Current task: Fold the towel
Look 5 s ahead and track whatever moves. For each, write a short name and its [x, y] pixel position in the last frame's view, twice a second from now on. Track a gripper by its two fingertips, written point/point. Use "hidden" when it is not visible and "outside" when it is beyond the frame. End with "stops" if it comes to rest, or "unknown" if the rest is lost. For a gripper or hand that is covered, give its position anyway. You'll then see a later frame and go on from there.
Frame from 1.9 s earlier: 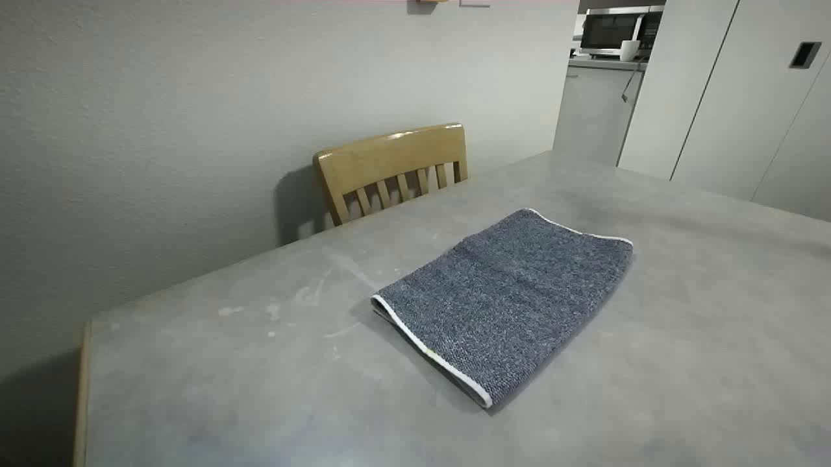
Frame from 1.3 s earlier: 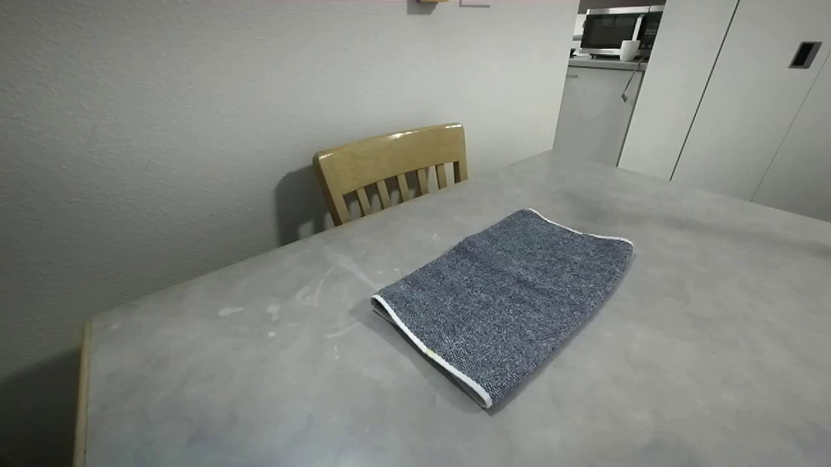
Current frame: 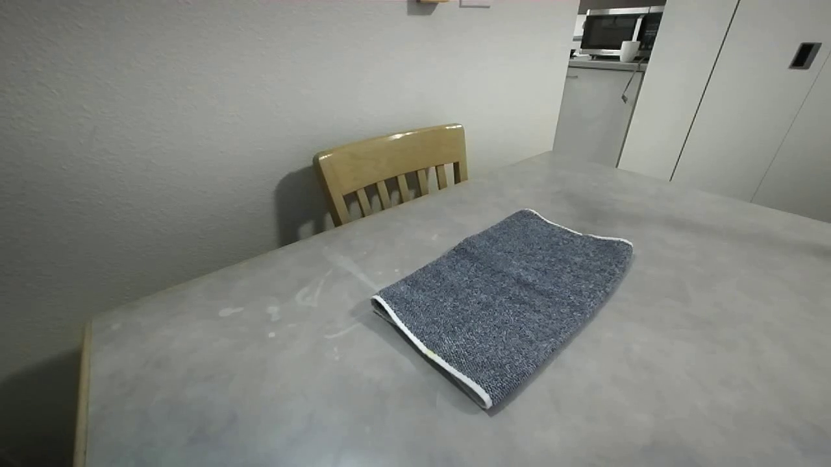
black robot gripper: outside outside [710, 208]/[752, 176] [654, 220]/[696, 188] [641, 207]/[683, 176] [602, 199]/[644, 170] [565, 202]/[608, 174] [522, 240]/[571, 209] [484, 279]/[536, 246] [450, 304]/[504, 270] [417, 326]/[474, 291]

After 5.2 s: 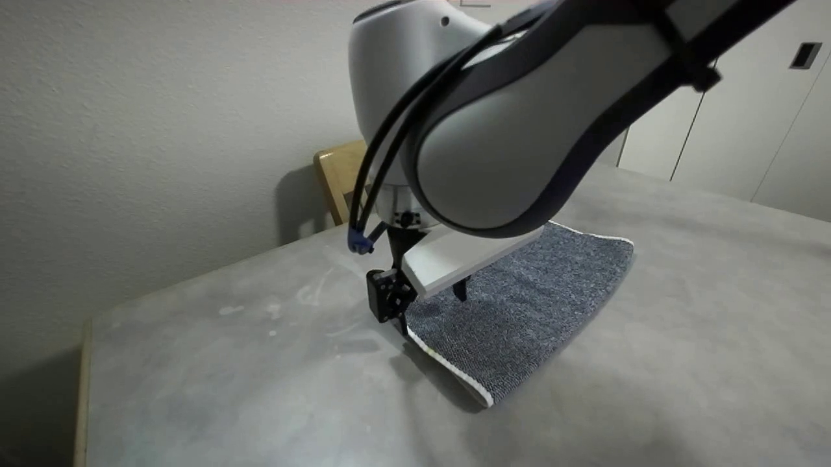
black robot gripper: [404, 335]/[462, 300] [404, 334]/[463, 298] [410, 330]/[467, 297] [414, 334]/[472, 300] [419, 344]/[475, 309] [424, 354]/[478, 317] [427, 360]/[478, 322] [428, 353]/[469, 319] [438, 337]/[449, 327] [434, 325]/[441, 319] [430, 300]/[438, 295]

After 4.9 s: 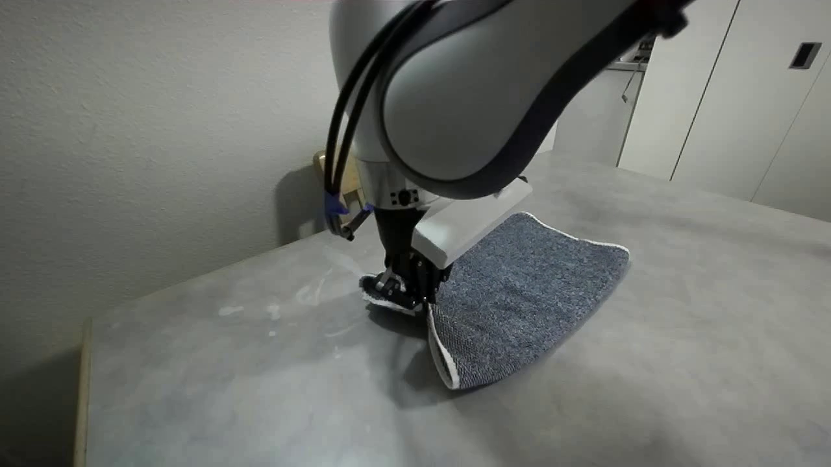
blue-grey towel: [504, 292] [514, 277] [524, 268] [531, 263] [535, 262] [535, 262] [536, 261] [538, 256] [540, 252] [544, 246] [548, 241]
black robot gripper: [426, 311]/[434, 306] [443, 270]/[451, 265] [477, 243]/[485, 238] [504, 228]/[511, 222] [519, 222]/[526, 217] [519, 222]/[526, 217] [521, 220]/[528, 215] [528, 215]/[534, 210] [535, 209]/[541, 205] [544, 201]/[549, 197] [553, 196]/[557, 192]

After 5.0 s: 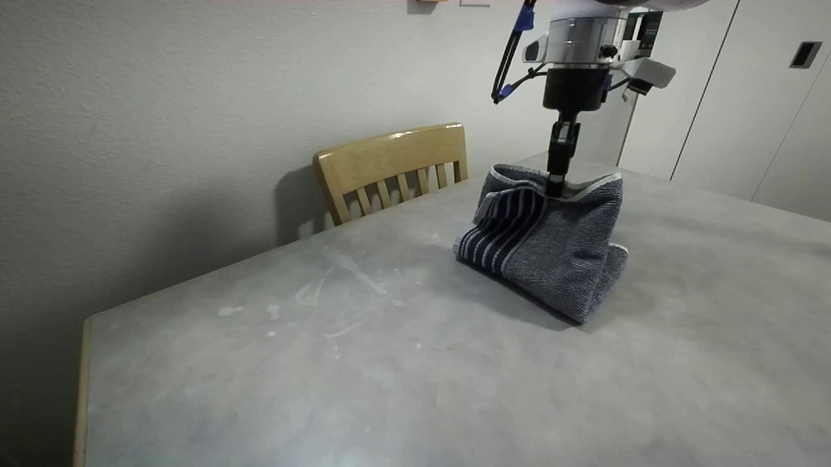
blue-grey towel: [548, 241] [549, 244] [548, 247] [547, 249] [545, 251] [545, 251] [546, 255] stops
black robot gripper: [553, 196]/[557, 192] [559, 202]/[563, 198] [557, 210]/[561, 206] [555, 216]/[559, 212] [551, 220]/[555, 216] [548, 216]/[553, 212] [544, 210]/[553, 208] [530, 192]/[544, 197] [519, 170]/[536, 175] [530, 173]/[539, 175] [549, 193]/[553, 194]

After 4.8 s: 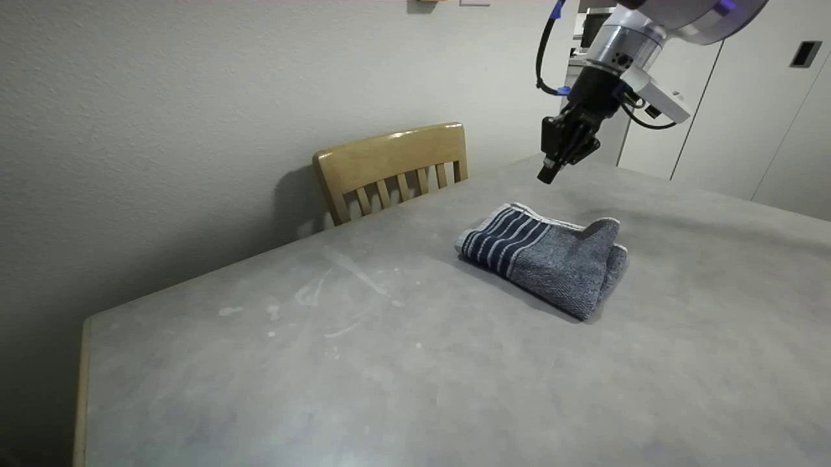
black robot gripper: [543, 180]/[547, 182] [557, 210]/[561, 211] [553, 223]/[557, 224] [576, 220]/[579, 221] [597, 234]/[602, 234] [605, 248]/[610, 248] [607, 255]/[612, 255] [616, 240]/[621, 240] [631, 203]/[635, 203] [653, 156]/[658, 156] [656, 122]/[660, 122]

